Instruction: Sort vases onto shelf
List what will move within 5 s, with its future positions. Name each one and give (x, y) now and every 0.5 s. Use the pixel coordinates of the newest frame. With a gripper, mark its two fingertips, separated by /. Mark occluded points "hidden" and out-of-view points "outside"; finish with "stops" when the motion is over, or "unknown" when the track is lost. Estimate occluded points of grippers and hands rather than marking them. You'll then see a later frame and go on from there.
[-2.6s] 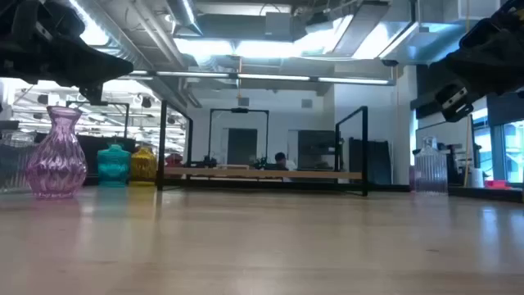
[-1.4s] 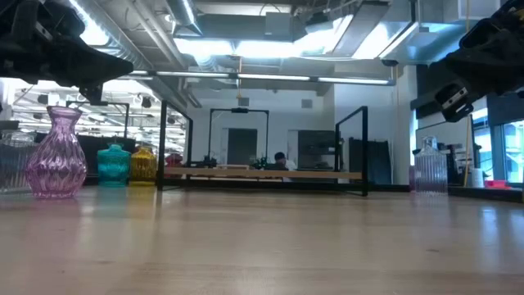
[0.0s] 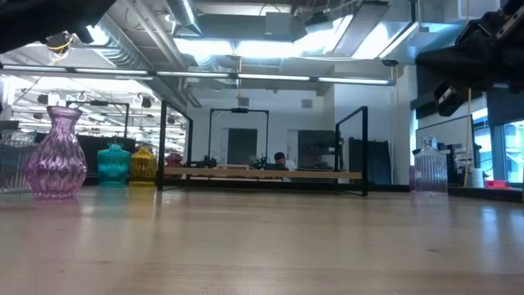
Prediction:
robot's left gripper: outside (140, 7)/(140, 7) (142, 10)/(142, 10) stops
robot's right gripper: (417, 61)/(416, 61) (418, 61)/(418, 62) (407, 47)/(407, 47) (403, 48)/(404, 48) (398, 93)/(399, 93) (413, 112)/(426, 112) (417, 124)/(432, 123) (416, 135)/(431, 132) (423, 142)/(437, 138) (419, 147)/(433, 143) (425, 145)/(430, 144)

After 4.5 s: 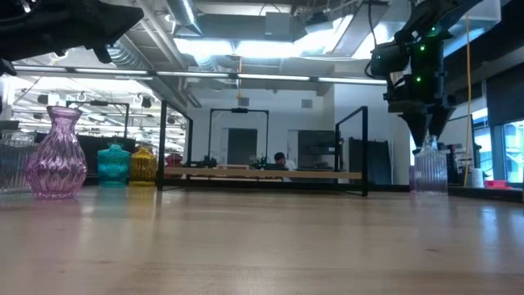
tall clear ribbed bottle vase: (431, 167) (429, 167) (427, 161) (418, 145) (409, 129) (365, 97) (337, 95) (333, 114) (329, 133) (327, 145) (328, 146)
robot's right gripper: (419, 147)/(433, 143) (425, 145)/(430, 144) (424, 134)/(428, 134) (429, 124)/(431, 125) (411, 92)/(413, 95) (364, 53)/(365, 58) (340, 68)/(343, 70) (332, 98)/(336, 98) (328, 118)/(332, 118) (326, 121)/(330, 121) (327, 128)/(331, 127)

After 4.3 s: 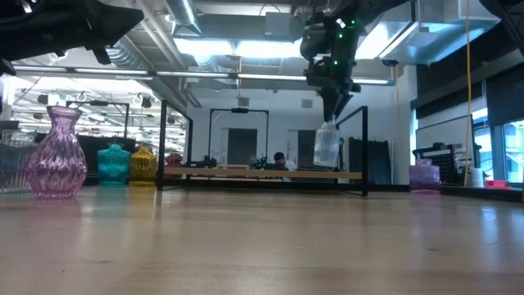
robot's left gripper: (144, 15)/(144, 15) (144, 15)/(144, 15) (144, 15)/(144, 15) (144, 15)/(144, 15) (144, 15)/(144, 15) (146, 19)/(146, 19) (158, 29)/(158, 29) (166, 34)/(166, 34) (133, 19)/(133, 19) (67, 32)/(67, 32) (40, 57)/(41, 50)
robot's right gripper: (327, 121)/(331, 121) (326, 127)/(329, 127) (327, 128)/(331, 127) (323, 127)/(331, 126) (314, 88)/(321, 89) (312, 47)/(316, 51) (325, 51)/(325, 58) (320, 54)/(315, 63) (327, 24)/(314, 36) (348, 20)/(331, 36) (345, 23)/(329, 38)

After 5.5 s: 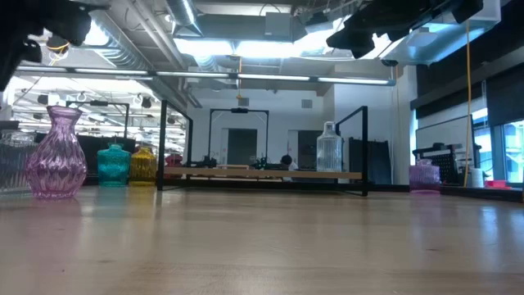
short clear ribbed vase: (16, 162) (16, 162) (16, 162) (15, 162) (17, 156) (44, 124) (116, 92) (177, 103) (222, 137) (259, 165) (258, 168)
robot's left gripper: outside (12, 116)/(4, 112) (23, 126)/(13, 123) (14, 141)/(5, 140) (11, 140)/(9, 140) (44, 96)/(42, 96) (112, 64)/(112, 64) (182, 78)/(182, 78) (245, 100)/(245, 99) (255, 139)/(255, 138) (262, 138)/(263, 135)
robot's right gripper: (344, 28)/(328, 43) (344, 29)/(328, 44) (344, 29)/(328, 44) (345, 31)/(329, 46) (346, 32)/(329, 47) (346, 32)/(329, 47) (342, 41)/(326, 55) (371, 43)/(351, 63) (390, 58)/(368, 73) (389, 65)/(368, 79) (390, 66)/(368, 79)

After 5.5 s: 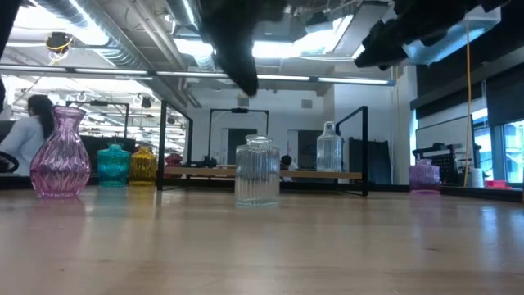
short clear ribbed vase: (257, 171) (257, 171) (257, 171) (260, 171) (272, 171) (279, 171) (279, 171) (279, 171) (282, 171) (287, 171) (289, 163)
robot's left gripper: (253, 93)/(253, 88) (221, 118)/(221, 117) (218, 161)/(218, 163) (232, 163)/(233, 164) (253, 160)/(252, 158) (233, 175)/(229, 175) (218, 171)/(212, 172) (221, 169)/(216, 170) stops
robot's right gripper: (376, 45)/(357, 63) (348, 32)/(332, 53) (297, 73)/(294, 87) (278, 116)/(282, 125) (273, 113)/(277, 119) (296, 79)/(289, 92) (287, 106)/(283, 118) (285, 124)/(281, 133) (285, 134)/(281, 140) (286, 142)/(284, 144) (287, 148)/(286, 148)

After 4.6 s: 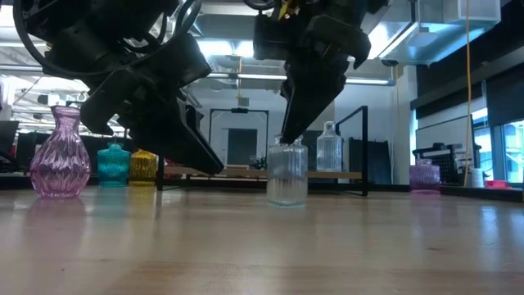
short clear ribbed vase: (287, 171) (292, 154) (309, 110) (320, 100) (326, 115) (328, 133) (331, 146) (334, 149) (337, 154) stops
robot's right gripper: (287, 146)/(285, 148) (289, 143)/(289, 143) (313, 86)/(313, 86) (319, 78)/(320, 79) (327, 97)/(328, 97) (325, 118)/(326, 118) (328, 129)/(329, 129) (332, 137)/(333, 137) (332, 140)/(333, 140) (333, 139)/(334, 139) (332, 139)/(337, 138)

